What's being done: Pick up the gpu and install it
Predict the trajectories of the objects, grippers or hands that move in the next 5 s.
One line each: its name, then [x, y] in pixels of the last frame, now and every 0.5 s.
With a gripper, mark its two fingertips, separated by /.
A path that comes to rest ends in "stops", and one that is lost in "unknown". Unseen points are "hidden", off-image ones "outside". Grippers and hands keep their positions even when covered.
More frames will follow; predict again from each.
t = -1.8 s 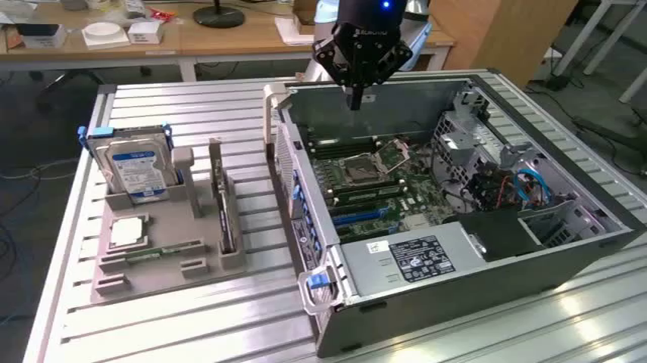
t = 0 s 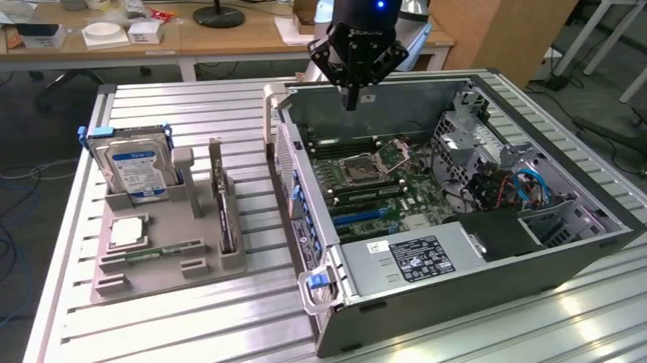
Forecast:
gripper: [348, 107]/[348, 107] [344, 108]/[343, 108] [338, 108]/[337, 108] [332, 109]/[331, 109] [326, 109]/[326, 109] [320, 110]/[320, 110] [315, 110]/[315, 110] [309, 111]/[309, 111] [303, 112]/[303, 112] [297, 112]/[297, 112] [291, 113]/[291, 113]

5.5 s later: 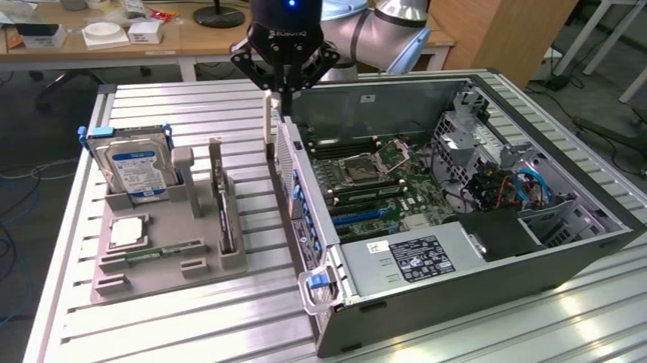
gripper: [284, 113]/[284, 113] [276, 114]/[276, 114] [269, 115]/[269, 115] [261, 116]/[261, 116] [255, 116]/[255, 116] [249, 117]/[249, 117] [244, 117]/[244, 117] [238, 118]/[237, 118] [231, 119]/[231, 119] [224, 119]/[224, 119] [217, 120]/[217, 120]

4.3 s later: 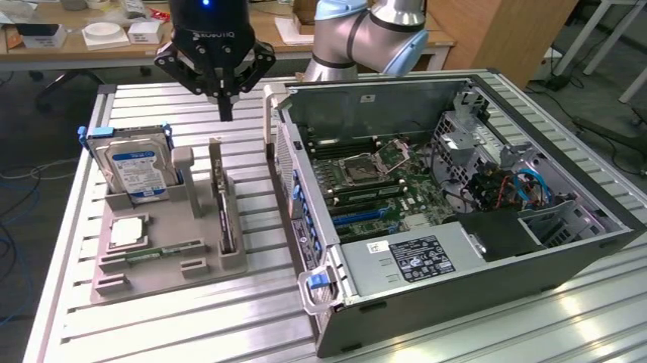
gripper: [227, 119]/[226, 119] [220, 120]/[220, 120] [213, 121]/[213, 121] [206, 121]/[206, 121] [204, 122]/[204, 122] [204, 122]/[204, 122] [204, 122]/[204, 122] [209, 121]/[198, 122] [219, 120]/[188, 122] [223, 118]/[183, 122] [223, 119]/[183, 124]

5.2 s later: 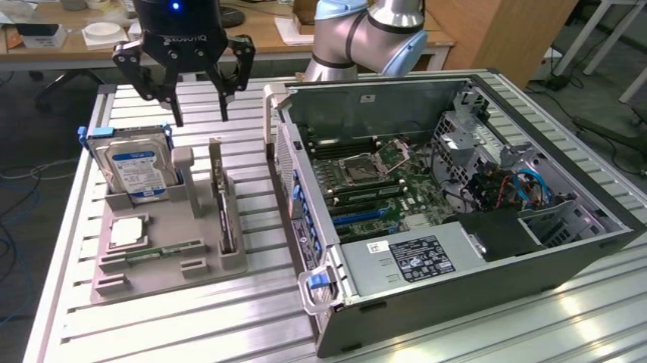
gripper: [223, 120]/[183, 125] [223, 124]/[184, 129] [224, 129]/[185, 134] [224, 133]/[185, 138] [224, 135]/[185, 140] [225, 138]/[186, 143] [226, 142]/[187, 147] [226, 147]/[189, 152] [227, 149]/[189, 155] stops

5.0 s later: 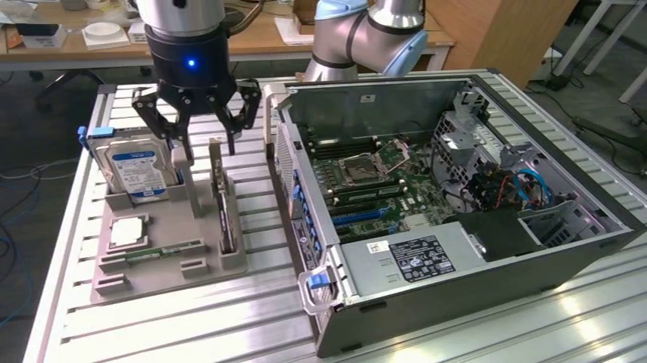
gripper: [230, 153]/[193, 158] [231, 157]/[194, 162] [232, 162]/[195, 167] [232, 166]/[196, 172] [233, 170]/[197, 175] [233, 173]/[198, 178] [233, 176]/[198, 181] [234, 179]/[199, 185] [234, 183]/[200, 188] [235, 186]/[201, 191] [235, 190]/[202, 195]

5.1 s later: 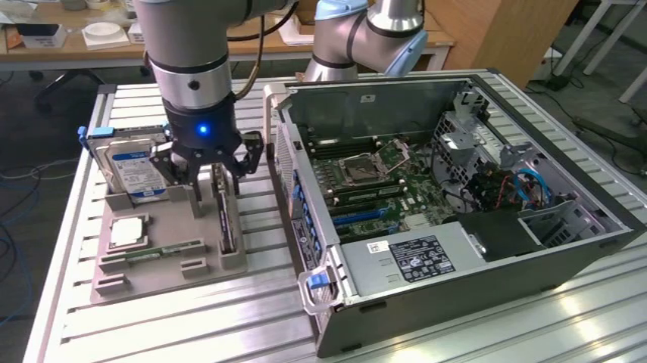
gripper: [236, 190]/[202, 196] [236, 194]/[203, 200] [236, 198]/[203, 203] [237, 201]/[204, 207] [237, 205]/[205, 210] stops

